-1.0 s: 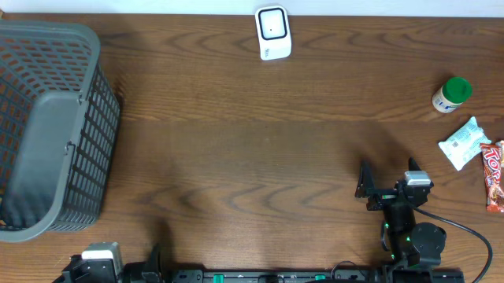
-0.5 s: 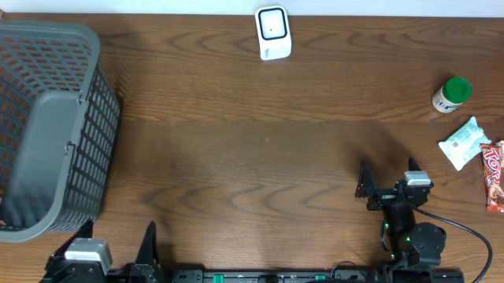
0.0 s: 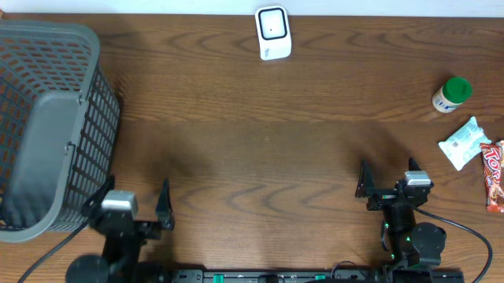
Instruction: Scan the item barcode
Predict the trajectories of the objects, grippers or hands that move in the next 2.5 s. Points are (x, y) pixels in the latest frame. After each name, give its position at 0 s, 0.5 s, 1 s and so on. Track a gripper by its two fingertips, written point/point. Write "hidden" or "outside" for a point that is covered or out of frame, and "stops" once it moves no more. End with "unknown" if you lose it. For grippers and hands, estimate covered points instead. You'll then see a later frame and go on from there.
robot's left gripper: (114, 178)/(164, 182) (136, 166)/(177, 169) (129, 161)/(171, 162) stops

